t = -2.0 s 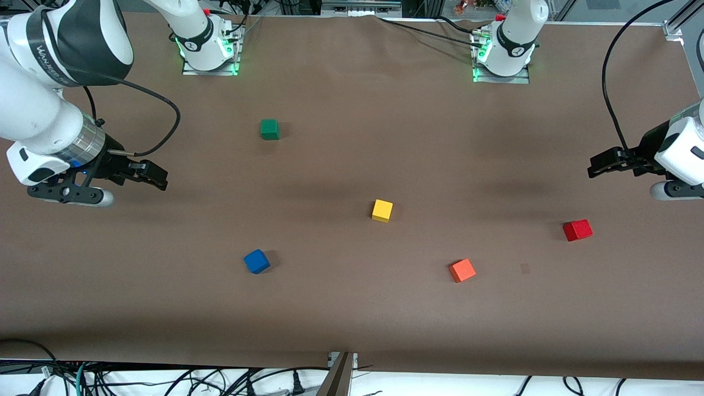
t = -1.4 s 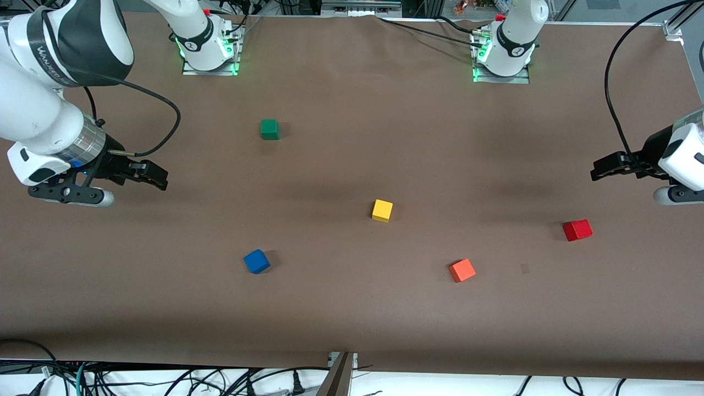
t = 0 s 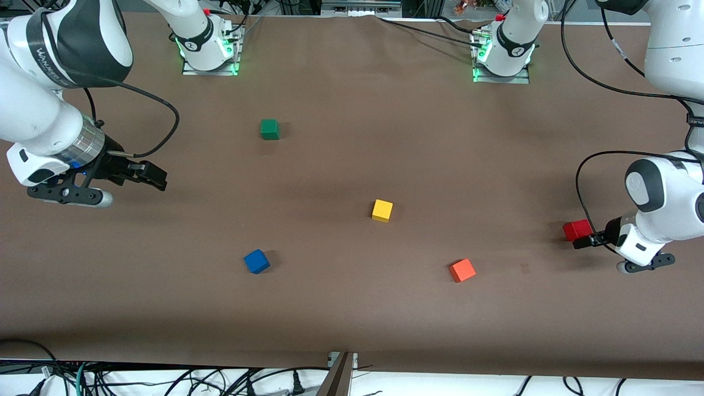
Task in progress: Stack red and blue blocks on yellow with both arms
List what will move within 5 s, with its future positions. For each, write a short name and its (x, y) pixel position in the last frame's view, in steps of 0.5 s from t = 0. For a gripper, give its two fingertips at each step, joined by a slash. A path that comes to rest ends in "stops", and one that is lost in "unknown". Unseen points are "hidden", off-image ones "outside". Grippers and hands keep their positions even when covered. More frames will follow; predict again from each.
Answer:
red block: (577, 230) (577, 230) (566, 235) (554, 241) (508, 234) (447, 221) (402, 210) (392, 209) (391, 214) (388, 212) (386, 210)
robot's left gripper: (576, 245)/(604, 239) (571, 235)/(598, 229) (570, 228)/(586, 226) (558, 237)/(575, 235) (486, 235)/(506, 238) (414, 211)/(432, 218) (391, 200)/(407, 209) (382, 199)/(399, 207) stops

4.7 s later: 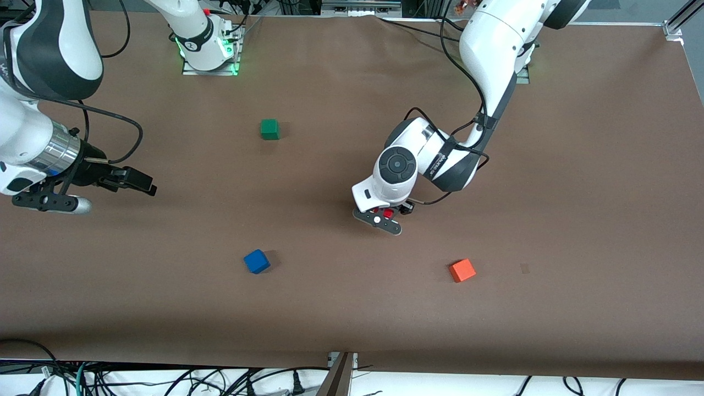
robot's left gripper: (378, 202)/(394, 209) (379, 201)/(396, 208) (377, 200)/(394, 207) (376, 199)/(393, 206) (372, 199)/(400, 209) (424, 223)/(461, 229) (528, 240)/(573, 236) (596, 238)/(641, 232) (608, 216)/(654, 212) (636, 189)/(682, 185) (610, 167)/(653, 166)

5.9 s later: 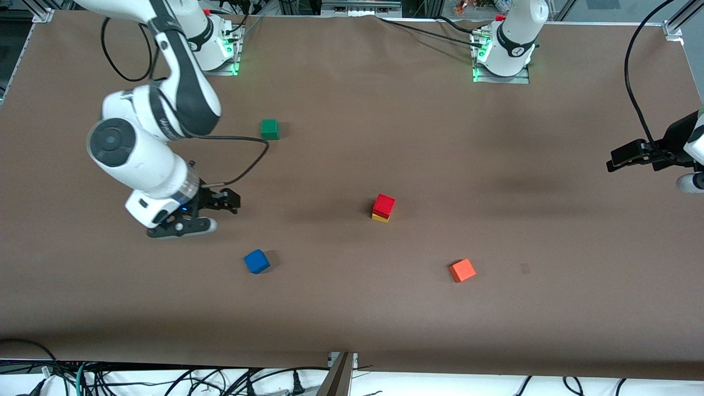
blue block: (256, 261) (256, 261) (256, 261) (257, 261) (258, 261) (282, 256) (341, 217) (359, 211) (377, 206) stops
robot's left gripper: (610, 167)/(652, 166) (607, 170)/(649, 168) (602, 173)/(643, 172) (600, 174)/(640, 173) (599, 175)/(639, 174) (602, 176)/(643, 175) (606, 177)/(647, 176) (606, 177)/(647, 176) (607, 177)/(648, 176) (609, 178)/(651, 177) (611, 178)/(654, 177)
robot's right gripper: (197, 215)/(233, 210) (225, 260)/(259, 252) (236, 273)/(267, 263) (244, 265)/(273, 255) (251, 264)/(268, 258) (272, 255)/(290, 252) (331, 215)/(349, 217) (365, 186)/(384, 189) (369, 197)/(388, 200) (372, 202)/(391, 205) (366, 202)/(396, 206)

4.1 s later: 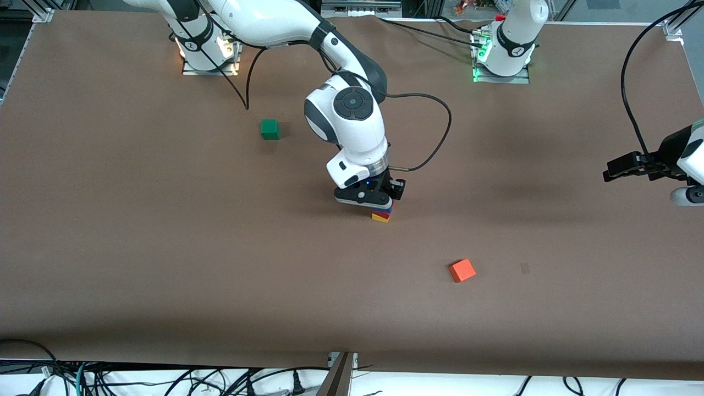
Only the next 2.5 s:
robot's right gripper: (371, 199)/(390, 202) (372, 202)/(391, 205) (365, 201)/(397, 206) (329, 200)/(364, 210) (230, 178)/(269, 187) (162, 143)/(203, 145)

